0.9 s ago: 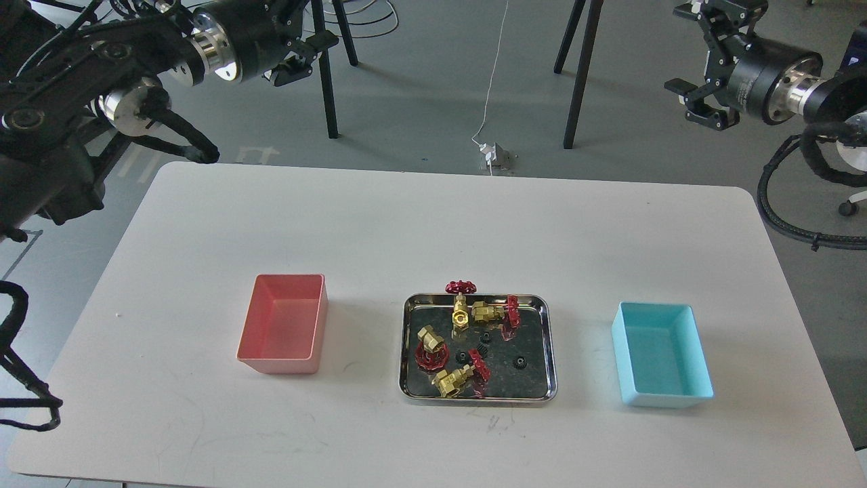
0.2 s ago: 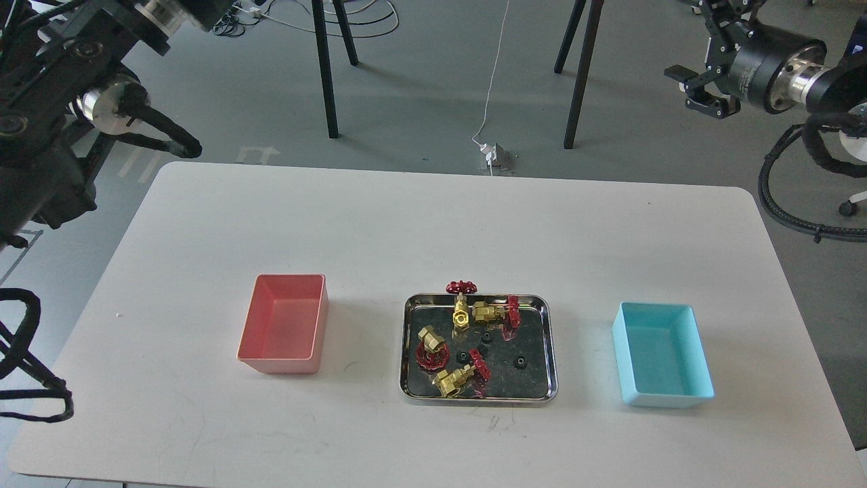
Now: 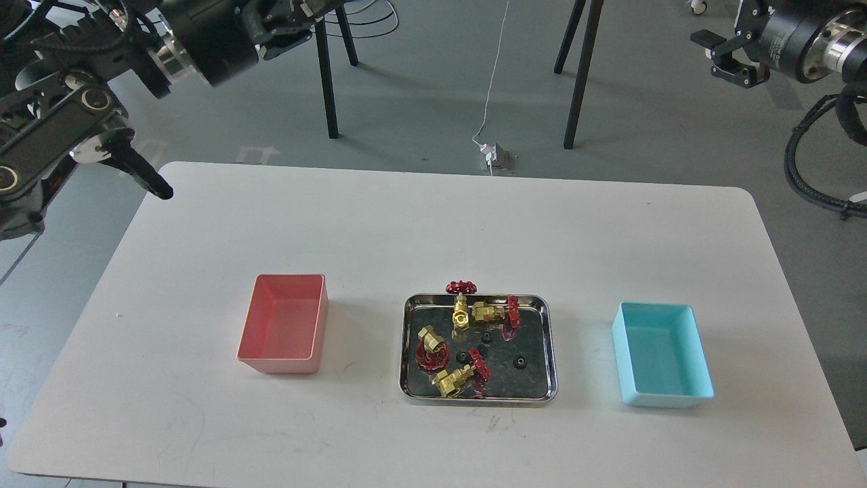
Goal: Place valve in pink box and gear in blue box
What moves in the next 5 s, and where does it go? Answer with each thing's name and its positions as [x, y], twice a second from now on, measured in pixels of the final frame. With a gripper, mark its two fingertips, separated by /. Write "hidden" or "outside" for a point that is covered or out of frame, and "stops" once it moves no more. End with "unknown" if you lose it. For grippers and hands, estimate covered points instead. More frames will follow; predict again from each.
brass valve with red handwheel: [431, 348] [431, 348] [431, 348] [431, 348] [431, 348] [437, 345] [367, 296] [300, 291] [284, 304] [295, 316] [296, 315]
robot's left gripper: outside [387, 164]/[344, 121] [431, 299]/[392, 263] [452, 337]/[413, 305] [450, 348]/[419, 324] [445, 338]/[440, 333] [400, 258]/[394, 254] [302, 272]/[295, 269] [290, 308]/[252, 290] [243, 253]/[193, 243] outside/[135, 9]
robot's right gripper: outside/[690, 34] outside outside outside outside outside outside outside outside outside [567, 117]/[609, 140]

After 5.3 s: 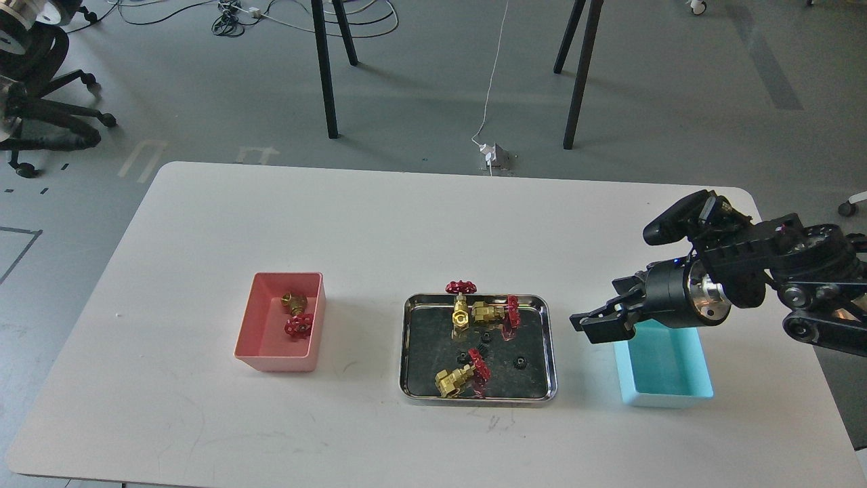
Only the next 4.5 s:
small black gear: [520, 362] [520, 362] [520, 362] [520, 362] [520, 362] hidden hidden [546, 341] [645, 334] [662, 349]
robot's right gripper: [572, 303]/[613, 275] [536, 362]/[565, 323] [502, 381]/[520, 349] [512, 375]/[524, 346] [515, 380]/[524, 356] [512, 375]/[521, 352] [519, 370]/[523, 360] [525, 345]/[529, 337] [668, 341]/[675, 334] [665, 349]/[684, 335]

